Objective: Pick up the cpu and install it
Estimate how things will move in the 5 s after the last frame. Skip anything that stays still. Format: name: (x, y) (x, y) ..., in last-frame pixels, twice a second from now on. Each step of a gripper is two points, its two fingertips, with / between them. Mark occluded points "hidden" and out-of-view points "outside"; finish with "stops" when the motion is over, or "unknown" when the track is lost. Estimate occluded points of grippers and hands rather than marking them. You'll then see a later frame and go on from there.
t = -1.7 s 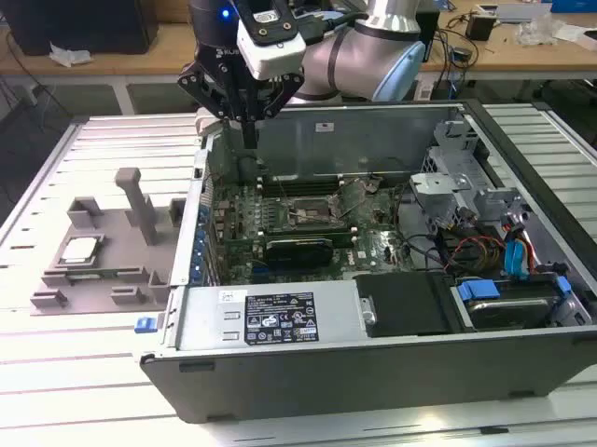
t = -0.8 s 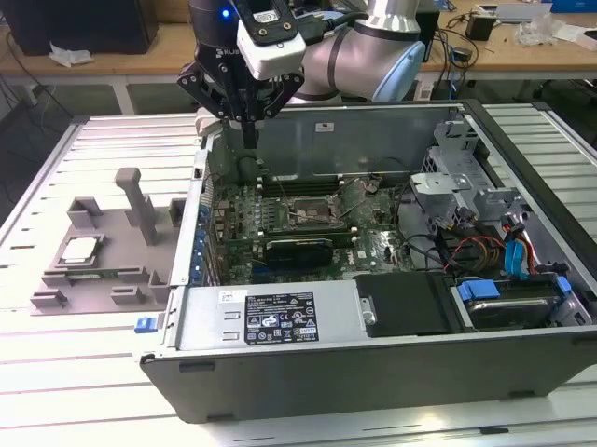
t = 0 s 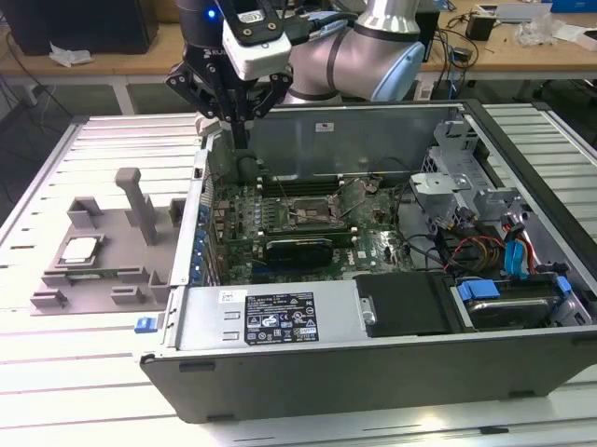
gripper: (243, 145)/(242, 145) (237, 145)/(237, 145) (231, 145)/(231, 145) (224, 144)/(223, 144) (217, 144)/(216, 144) (210, 144)/(210, 144) (204, 144)/(204, 144) (197, 144)/(197, 144) (188, 144)/(188, 144) (182, 144)/(181, 144) (177, 144)/(176, 144)

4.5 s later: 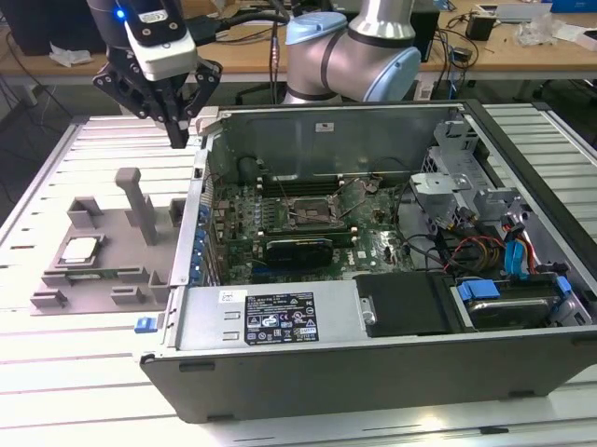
gripper: (182, 144)/(181, 144) (177, 144)/(176, 144) (170, 144)/(170, 144) (164, 144)/(163, 144) (156, 144)/(155, 144) (148, 144)/(148, 144) (141, 145)/(140, 145) (131, 145)/(130, 145) (125, 145)/(124, 145) (115, 148)/(115, 148) (101, 155)/(100, 155)

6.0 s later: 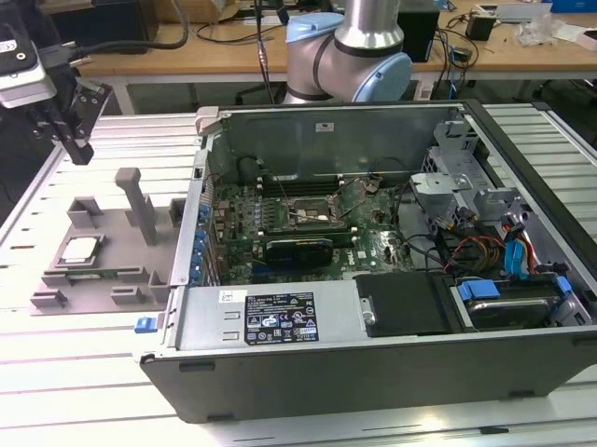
gripper: (82, 160)/(81, 160) (71, 167)/(71, 167) (69, 174)/(68, 174) (68, 180)/(68, 180) (68, 183)/(67, 183) (66, 186)/(66, 186) (65, 189)/(65, 189) stops

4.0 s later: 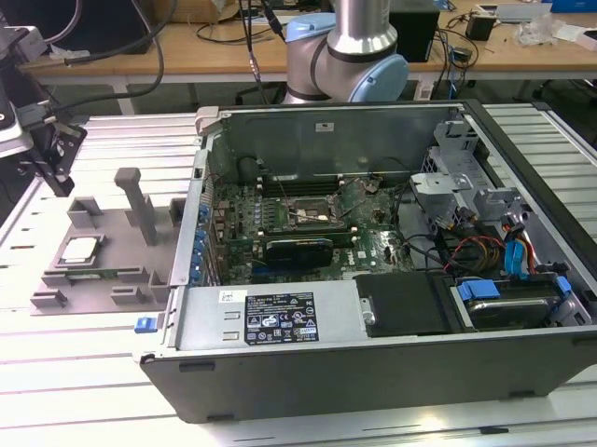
gripper: (65, 190)/(64, 190) (65, 190)/(64, 190) (65, 192)/(64, 192) (65, 194)/(65, 194) (64, 199)/(64, 199) (63, 202)/(63, 202) (61, 205)/(61, 205) (60, 207)/(59, 207) (57, 209)/(57, 209) (56, 213)/(55, 213) (60, 220)/(59, 220)

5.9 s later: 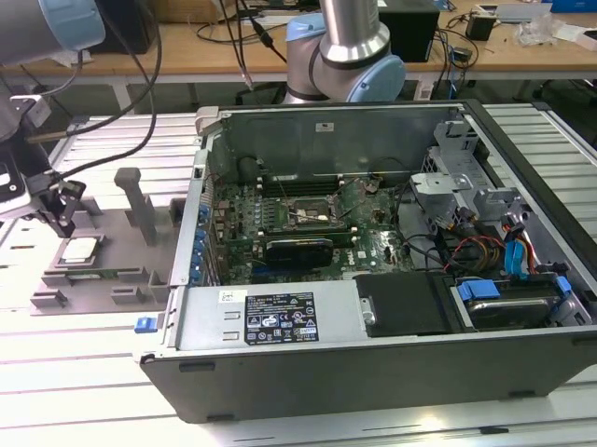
gripper: (67, 232)/(66, 232) (70, 237)/(69, 237) (71, 239)/(71, 239) (74, 243)/(74, 243) (75, 244)/(74, 244) (75, 245)/(74, 245) (80, 244)/(69, 245) (88, 243)/(59, 244) stops

